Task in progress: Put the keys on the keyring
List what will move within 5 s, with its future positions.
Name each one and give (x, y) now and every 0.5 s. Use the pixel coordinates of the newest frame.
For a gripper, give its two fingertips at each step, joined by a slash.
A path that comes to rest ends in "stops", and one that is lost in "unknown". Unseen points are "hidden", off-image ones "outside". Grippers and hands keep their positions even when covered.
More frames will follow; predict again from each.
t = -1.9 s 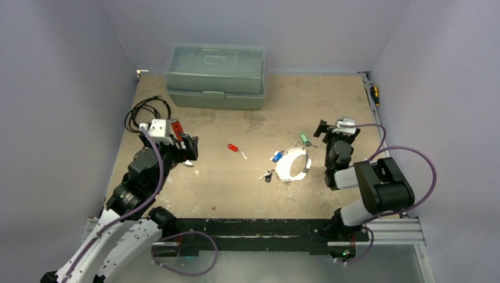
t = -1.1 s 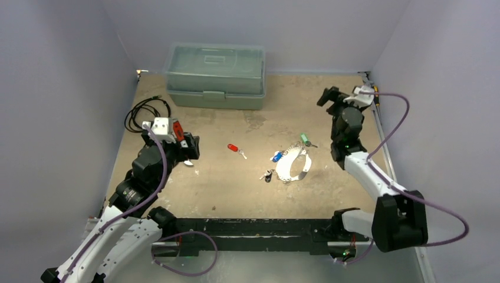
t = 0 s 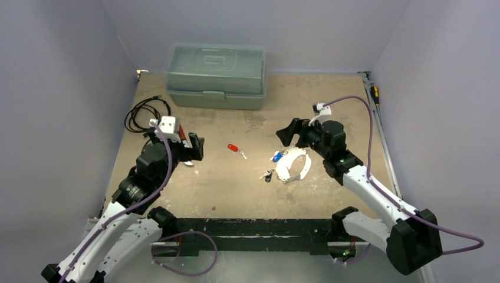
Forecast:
large metal keyring with tagged keys: (293, 165) (293, 165) (293, 165) (293, 165) (293, 165) (293, 165) (293, 165) (293, 164) (298, 150) (290, 145) (263, 161)
robot's left gripper: (176, 135)/(203, 138) (181, 136)/(206, 140) (183, 136)/(208, 141) (184, 136)/(209, 141) (184, 136)/(210, 141) (185, 135)/(210, 141) (185, 136)/(210, 141) (185, 136)/(210, 141) (186, 136)/(211, 142) (192, 136)/(215, 145) (218, 145)/(229, 159)
robot's right gripper: (278, 131)/(296, 129) (282, 144)/(300, 144) (284, 146)/(303, 148) (297, 150)/(310, 155) (303, 150)/(311, 153) (309, 149)/(313, 150) (308, 148)/(310, 149) (308, 148)/(308, 148) (304, 133)/(304, 133) (291, 123)/(291, 123) (260, 147)/(260, 147)

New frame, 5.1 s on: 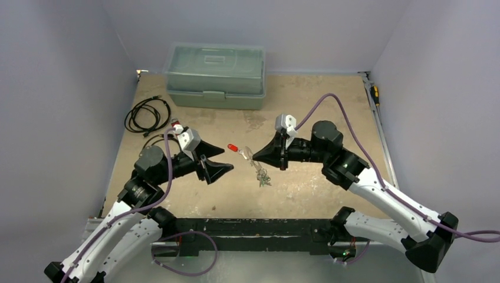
large metal keyring with tagged keys: (255, 165) (241, 185) (231, 184) (235, 178) (233, 176) (232, 176) (230, 175) stops
robot's left gripper: (225, 150)/(233, 165) (227, 157)/(230, 171) (226, 159)/(227, 172) (228, 162)/(228, 173) (225, 169)/(225, 170) (225, 168)/(225, 169) stops
robot's right gripper: (253, 156)/(253, 156) (239, 165)/(239, 165) (229, 169)/(229, 169) (221, 171)/(221, 171) (216, 168)/(216, 168) (216, 181)/(214, 165) (231, 173)/(230, 159) (225, 171)/(225, 164) (223, 169)/(224, 162) (222, 170)/(222, 165) (220, 167)/(220, 167)

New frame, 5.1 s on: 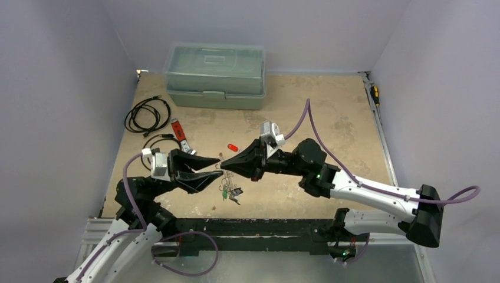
large metal keyring with tagged keys: (227, 177) (225, 168) (234, 180) (247, 178) (242, 181) (237, 185) (237, 188) (237, 190) (235, 189) (227, 187) (219, 187)
robot's left gripper: (220, 159)/(222, 170) (209, 148)/(217, 167) (217, 152)/(224, 173) (218, 154)/(225, 172) (226, 162)/(228, 175) (231, 170)/(232, 180) (233, 174)/(234, 179) (234, 177)/(234, 179) (229, 182)/(229, 184) (221, 180)/(221, 181) (216, 176)/(216, 177)
robot's right gripper: (221, 165)/(221, 165) (229, 159)/(229, 159) (234, 163)/(234, 163) (240, 166)/(240, 166) (240, 172)/(240, 172) (238, 175)/(238, 175) (236, 176)/(236, 176) (234, 178)/(234, 178) (228, 181)/(227, 175) (236, 184)/(236, 166) (221, 180)/(221, 169)

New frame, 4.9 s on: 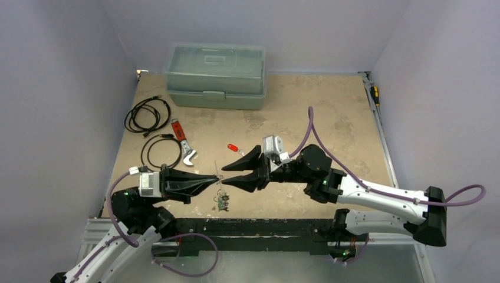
large metal keyring with tagged keys: (220, 185) (213, 200) (207, 216) (205, 219) (205, 219) (210, 215) (233, 197) (240, 192) stops
robot's left gripper: (217, 176)/(217, 177) (213, 175)/(213, 176) (212, 166)/(213, 168) (177, 135)/(201, 144) (163, 137)/(187, 143) (163, 137)/(187, 143) (165, 136)/(190, 143) stops
robot's right gripper: (222, 181)/(222, 170) (217, 179)/(217, 173) (214, 173)/(214, 173) (209, 187)/(219, 170) (198, 214)/(208, 196) (206, 210)/(215, 193) (238, 179)/(250, 164) (228, 167)/(241, 160) (238, 165)/(246, 162) (239, 167)/(246, 165) (242, 169)/(247, 168)

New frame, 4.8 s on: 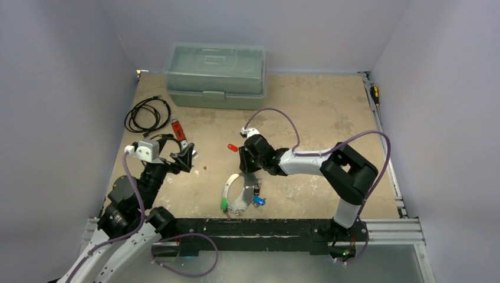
large metal keyring with tagged keys: (240, 192) (239, 193) (238, 194) (239, 189) (252, 183) (252, 192) (249, 199) (248, 201) (246, 202) stops
robot's left gripper: (167, 136)/(192, 142) (167, 136)/(192, 142) (167, 136)/(192, 142) (175, 136)/(199, 146) (218, 154)/(225, 173) (233, 169)/(234, 183) (238, 178)/(237, 195) (240, 183)/(240, 193) (240, 187)/(240, 191) stops
robot's right gripper: (241, 167)/(245, 165) (243, 171)/(247, 169) (243, 171)/(243, 171) (243, 166)/(243, 166) (248, 171)/(248, 171) (245, 180)/(245, 180) (239, 183)/(239, 183) (236, 185)/(236, 185) stops

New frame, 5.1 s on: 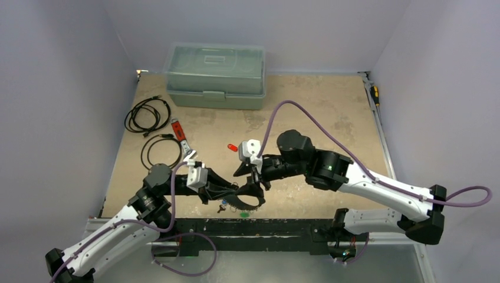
large metal keyring with tagged keys: (243, 199) (240, 198) (239, 195) (237, 193) (235, 192) (237, 192) (241, 181) (250, 189) (253, 190) (251, 189) (261, 192)
robot's left gripper: (239, 187)/(239, 190) (234, 187)/(234, 190) (232, 185)/(233, 188) (232, 185)/(233, 187) (231, 170)/(234, 200) (233, 167)/(235, 186) (233, 157)/(238, 187) (238, 159)/(242, 183) (243, 162)/(244, 181) (247, 171)/(247, 179) (248, 176)/(247, 178)
robot's right gripper: (234, 192)/(233, 176) (237, 186)/(237, 167) (229, 187)/(229, 180) (227, 185)/(227, 183) (229, 178)/(229, 178) (237, 177)/(237, 177) (243, 167)/(243, 167) (245, 171)/(245, 171) (249, 173)/(249, 173) stops

